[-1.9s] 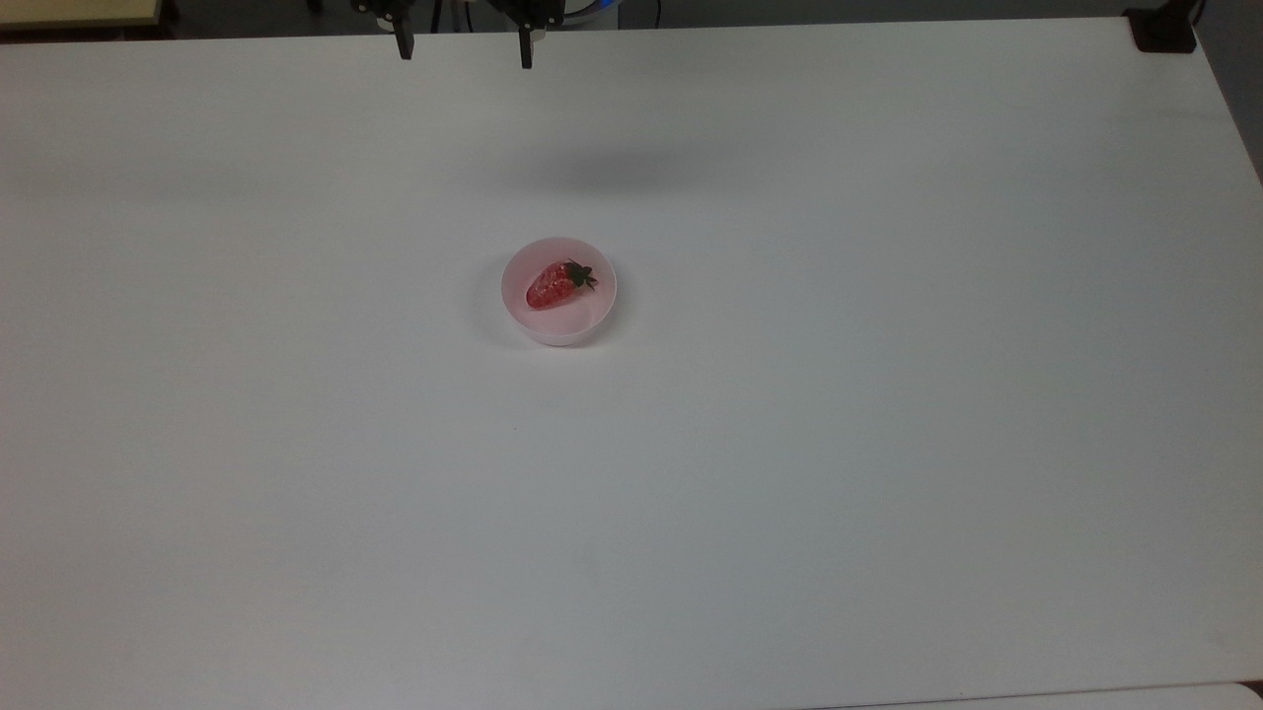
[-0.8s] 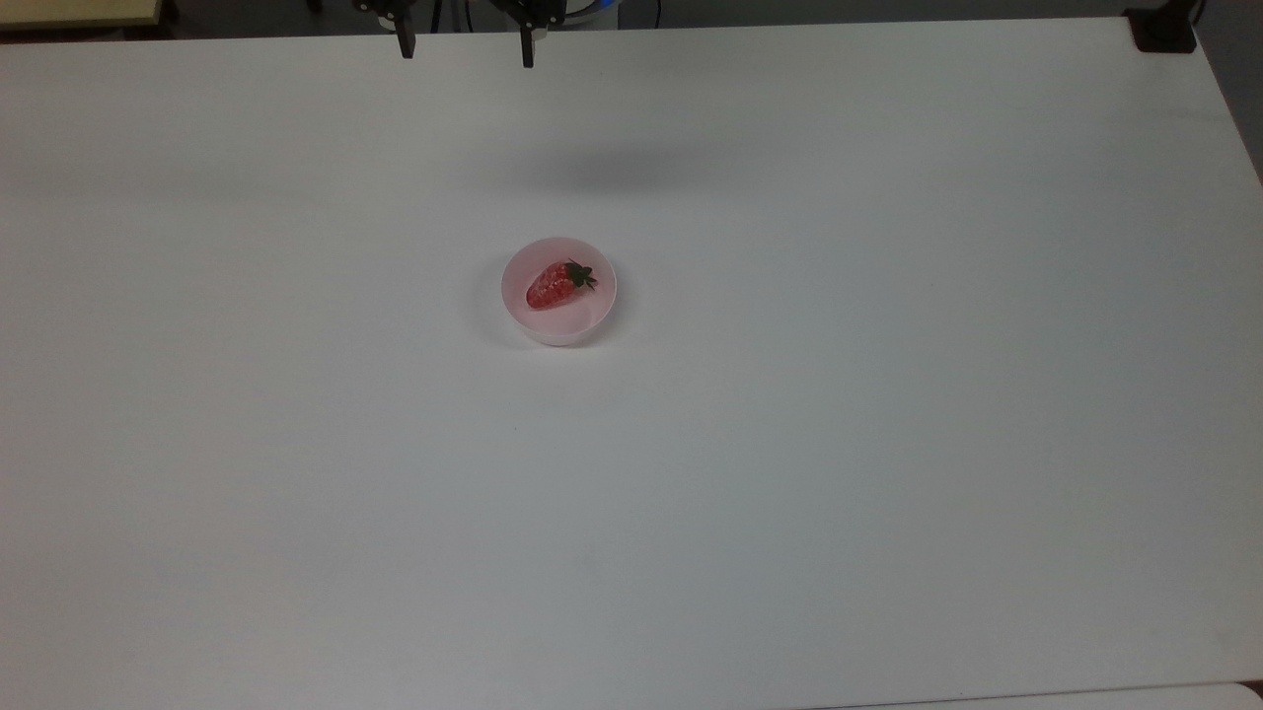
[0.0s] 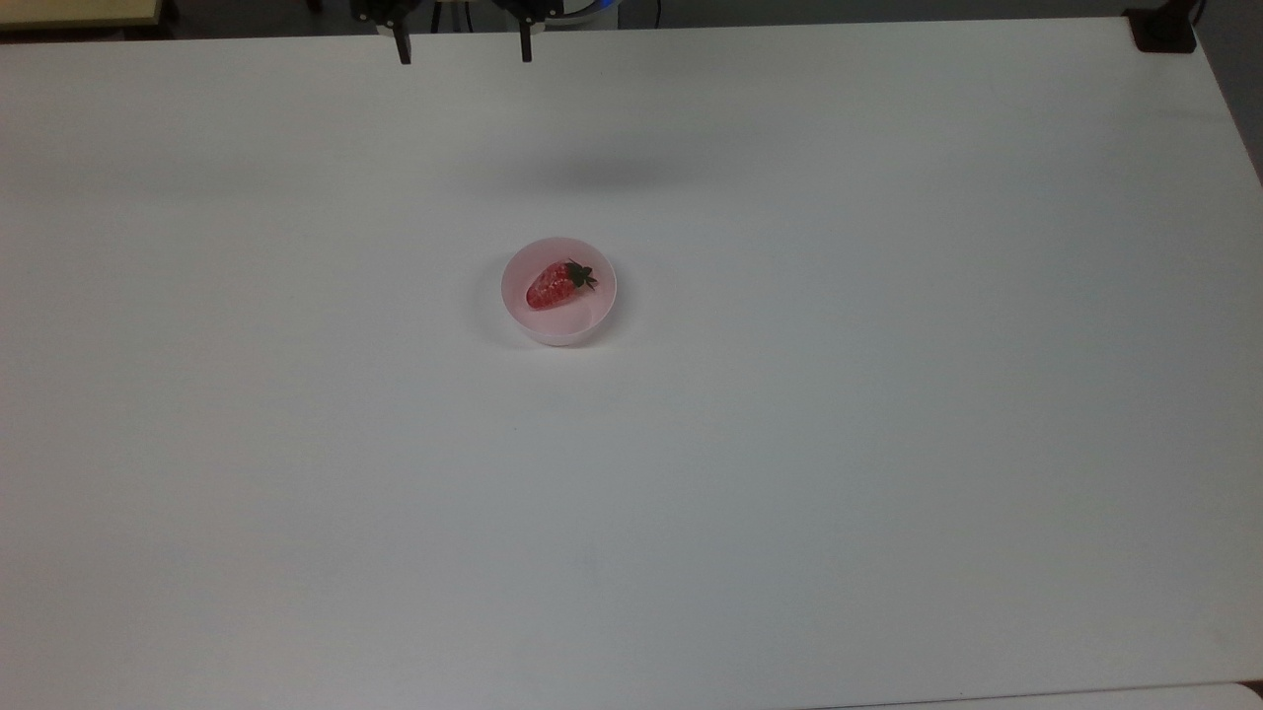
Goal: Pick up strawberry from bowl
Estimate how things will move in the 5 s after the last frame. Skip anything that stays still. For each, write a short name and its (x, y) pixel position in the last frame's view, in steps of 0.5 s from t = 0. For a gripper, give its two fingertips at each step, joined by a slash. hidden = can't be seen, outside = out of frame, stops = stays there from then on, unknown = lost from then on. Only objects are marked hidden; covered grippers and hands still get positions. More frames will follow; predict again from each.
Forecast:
gripper: (414, 59)/(520, 58) (400, 107)/(498, 99) (460, 211)/(530, 203) (517, 269)/(584, 272) (538, 294)/(600, 299) (561, 298)/(597, 300) (564, 299)/(588, 300) (561, 296)/(589, 298) (540, 285)/(611, 293) (560, 290)/(592, 294) (567, 289)/(581, 291)

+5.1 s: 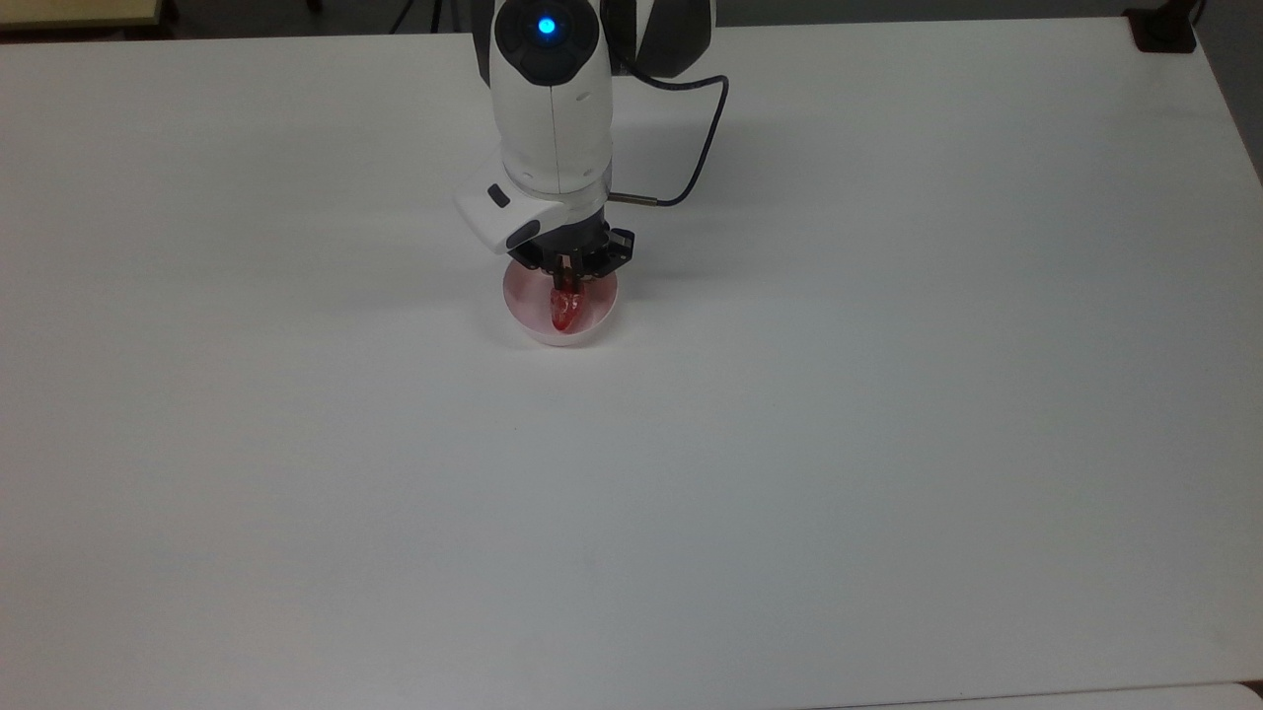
red strawberry: (566, 300) (568, 302) (564, 306) (560, 317) (554, 329) (548, 341) (528, 337) (524, 334) (521, 335) (524, 335) (514, 308)
pink bowl: (560, 292) (560, 292) (560, 292) (560, 303) (559, 315) (548, 327) (529, 323) stops
gripper: (568, 289)/(580, 291) (546, 288)/(603, 295) (558, 294)/(589, 298) (570, 296)/(577, 297) (557, 306)/(567, 307) (533, 318)/(564, 324) (509, 333)/(567, 349) (515, 350)/(547, 360) (500, 342)/(562, 360) (518, 348)/(551, 357) (511, 334)/(544, 344)

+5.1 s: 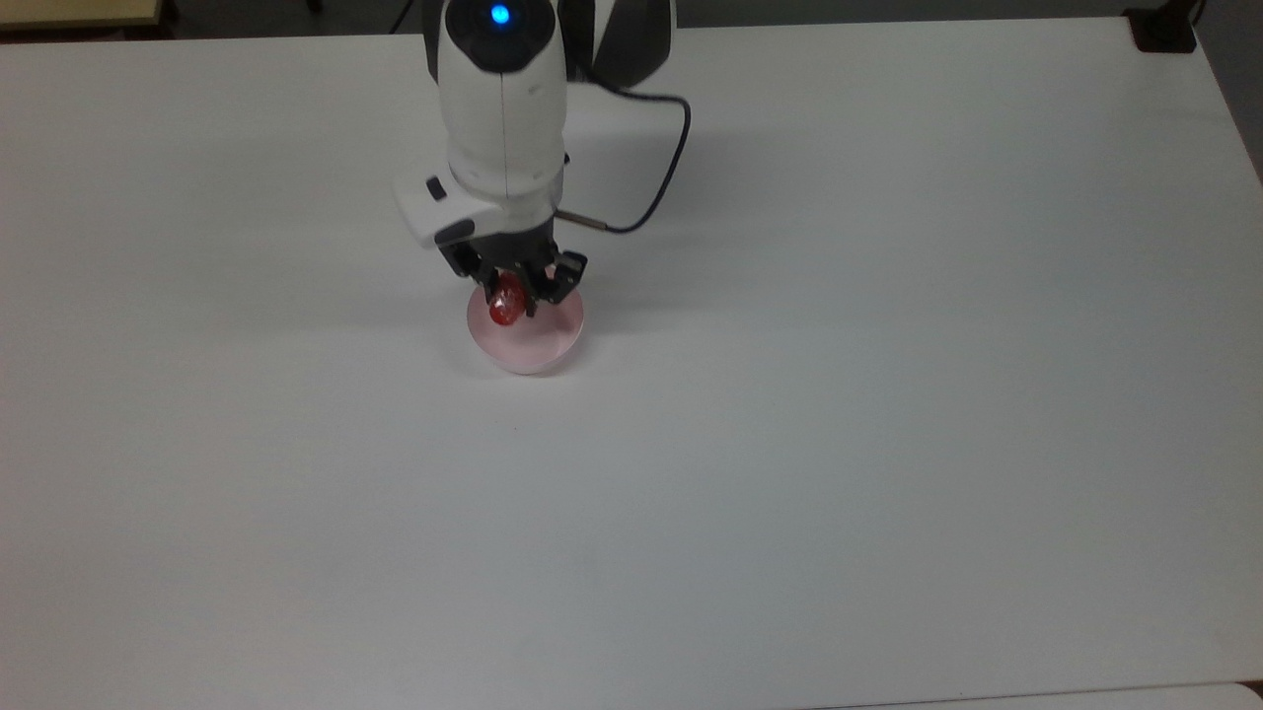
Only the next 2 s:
red strawberry: (509, 296) (431, 203) (406, 201) stops
gripper: (503, 311)/(536, 321) (431, 214)/(467, 217) (404, 216)/(437, 216) (387, 214)/(455, 220) (361, 104)/(455, 123)

